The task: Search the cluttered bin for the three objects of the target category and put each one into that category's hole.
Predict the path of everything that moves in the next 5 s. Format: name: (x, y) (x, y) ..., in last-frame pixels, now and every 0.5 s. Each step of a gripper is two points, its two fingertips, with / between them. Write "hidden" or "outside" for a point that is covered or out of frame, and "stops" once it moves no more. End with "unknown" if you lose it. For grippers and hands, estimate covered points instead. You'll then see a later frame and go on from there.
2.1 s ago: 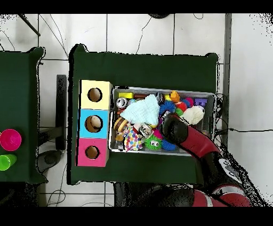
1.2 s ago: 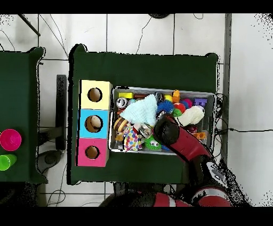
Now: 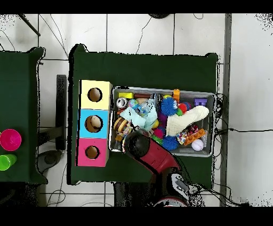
light blue cloth: (140, 117) (140, 116) (141, 117) (141, 117) (141, 117) (142, 114) (145, 110) stops
cream cloth: (185, 120) (185, 120) (185, 120) (185, 120) (185, 120) (186, 120) (189, 119) (190, 118) (192, 117) (193, 116) (194, 116)
polka-dot cloth: (130, 139) (129, 140) (125, 142) hidden hidden (123, 145) (125, 144) stops
blue spiky ball: (170, 143) (170, 143) (170, 143) (170, 143) (170, 143) (171, 143) (172, 143) (176, 144) stops
crushed silver can: hidden hidden (144, 138) (144, 139) (145, 139) (145, 139) hidden (145, 131) (146, 129) stops
gripper: (145, 133)/(145, 133) (144, 135)/(144, 135) (135, 137)/(135, 137) (127, 138)/(127, 138) (125, 138)/(125, 138) (135, 133)/(135, 133) (149, 125)/(149, 125) (156, 125)/(156, 125) (156, 125)/(156, 125) (159, 124)/(159, 124) (166, 125)/(166, 125)

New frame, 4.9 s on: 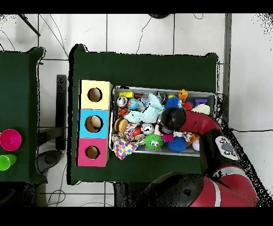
crushed silver can: (147, 129) (147, 129) (148, 129) (148, 129) (148, 129) (148, 129) (148, 129) (144, 129) (139, 127) stops
gripper: (167, 125)/(167, 125) (177, 124)/(177, 124) (191, 128)/(191, 128) (204, 129)/(204, 129) (203, 130)/(203, 130) (194, 132)/(194, 132) (185, 133)/(185, 133) (167, 127)/(167, 127) (149, 129)/(149, 129) (150, 131)/(150, 131) (152, 133)/(152, 133)

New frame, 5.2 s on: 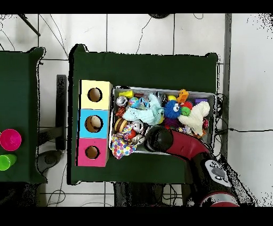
gripper: (154, 135)/(154, 135) (162, 141)/(162, 141) (162, 136)/(162, 136) (165, 130)/(165, 130) (169, 124)/(169, 124) (167, 116)/(167, 116) (155, 109)/(155, 109) (142, 103)/(142, 103) (136, 102)/(136, 102) (133, 102)/(133, 102) (131, 104)/(131, 104)

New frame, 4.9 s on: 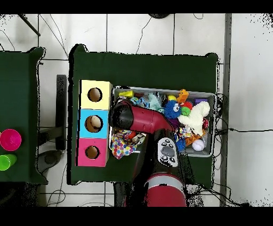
gripper: (131, 104)/(131, 104) (131, 103)/(131, 103) (130, 105)/(130, 105) (130, 105)/(136, 108) (124, 105)/(131, 109) (119, 108)/(126, 112) (120, 111)/(127, 114) (120, 110)/(127, 114) (123, 109)/(126, 111) (124, 111)/(124, 111) (128, 111)/(128, 111)

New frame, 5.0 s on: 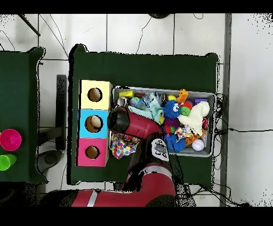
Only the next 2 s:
gripper: (127, 111)/(127, 111) (137, 110)/(137, 110) (153, 105)/(153, 105) (154, 101)/(154, 101) (146, 101)/(146, 101)

